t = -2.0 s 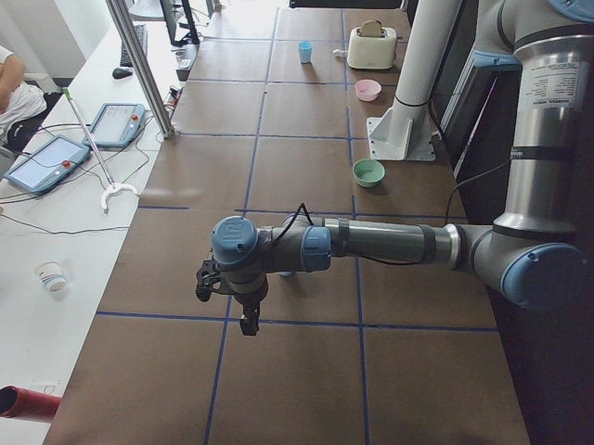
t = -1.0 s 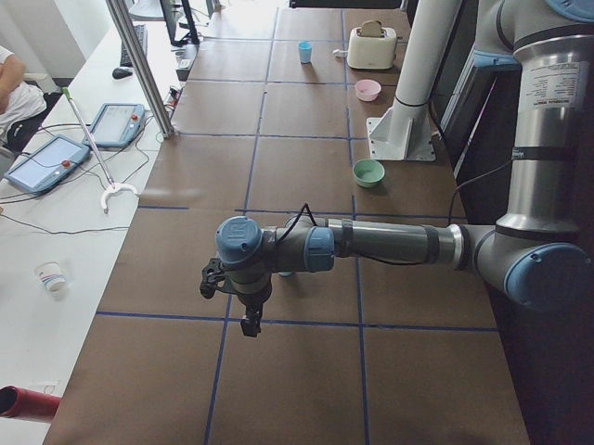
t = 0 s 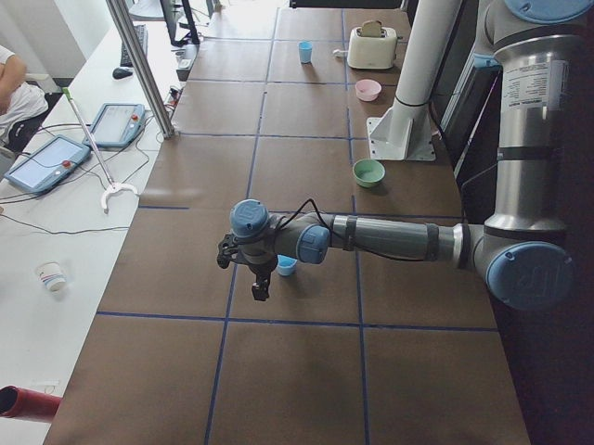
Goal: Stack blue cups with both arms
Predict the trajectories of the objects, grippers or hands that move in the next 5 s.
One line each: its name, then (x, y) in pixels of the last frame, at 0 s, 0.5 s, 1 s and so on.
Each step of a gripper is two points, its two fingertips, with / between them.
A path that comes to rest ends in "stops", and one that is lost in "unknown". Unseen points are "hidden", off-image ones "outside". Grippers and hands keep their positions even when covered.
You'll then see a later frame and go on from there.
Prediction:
blue cup: (287, 264) (287, 264) (287, 264) hidden hidden hidden (292, 129) stops
robot's left gripper: (266, 298)/(274, 269) (274, 282)/(278, 255) (282, 284)/(286, 259) (286, 282)/(288, 268) (277, 239)/(277, 238) (280, 151)/(280, 150) (293, 134)/(293, 133) (297, 134)/(297, 134) (298, 134)/(298, 134) (299, 133)/(299, 133) (297, 132)/(296, 126)

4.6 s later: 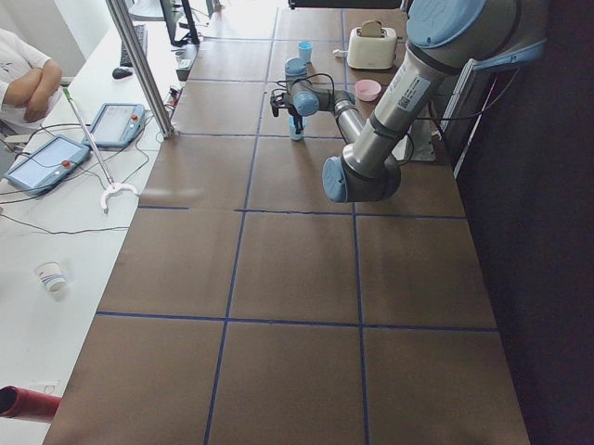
blue cup: (305, 52) (305, 52) (305, 52) (305, 52) (305, 52) (305, 52) (297, 48) (287, 43) hidden hidden hidden
robot's left gripper: (299, 133)/(299, 133) (295, 131)/(294, 122) (284, 123)/(282, 105) (283, 123)/(281, 105) (280, 122)/(278, 103) (279, 121)/(277, 103) (277, 118)/(275, 99) (273, 116)/(271, 95) (266, 135)/(264, 112) (264, 147)/(263, 124) (265, 149)/(263, 126)
robot's right gripper: (293, 9)/(290, 4) (295, 14)/(292, 9) (300, 32)/(299, 27) (303, 41)/(303, 36) (305, 45)/(305, 40) (307, 50)/(306, 45) (303, 49)/(303, 49) (292, 39)/(292, 38) (282, 55)/(282, 54) (286, 85)/(286, 85) (287, 95)/(287, 95)

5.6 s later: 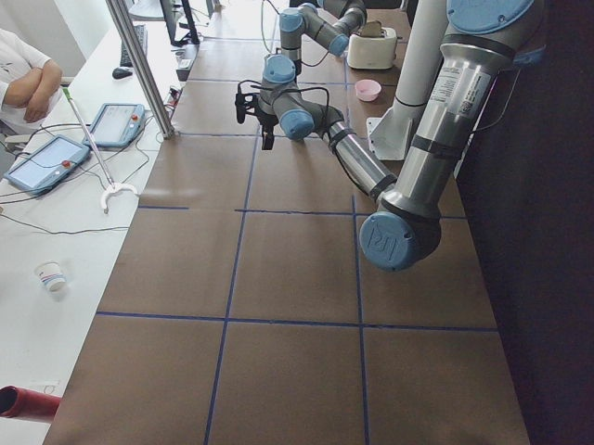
robot's left gripper: (265, 149)/(263, 126) (265, 149)/(263, 126) (265, 149)/(263, 126) (265, 148)/(264, 125) (267, 160)/(266, 137) (259, 198)/(264, 175) (233, 261)/(246, 235) (230, 295)/(245, 264) (248, 301)/(256, 267) (266, 321)/(272, 286) (270, 332)/(275, 296)
robot's right gripper: (292, 103)/(292, 102) (294, 106)/(294, 105) (295, 107)/(295, 107) (295, 110)/(295, 105) (291, 88)/(292, 77) (286, 48)/(285, 38) (290, 18)/(286, 10) (292, 5)/outside (293, 6)/outside stops

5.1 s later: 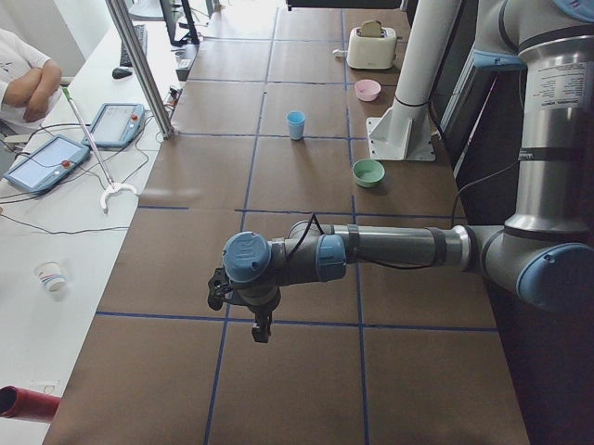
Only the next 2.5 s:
robot's left gripper: (268, 333)/(274, 298) (268, 340)/(273, 305) (272, 344)/(275, 308) (268, 336)/(273, 300) (270, 335)/(274, 300) (282, 341)/(284, 305)

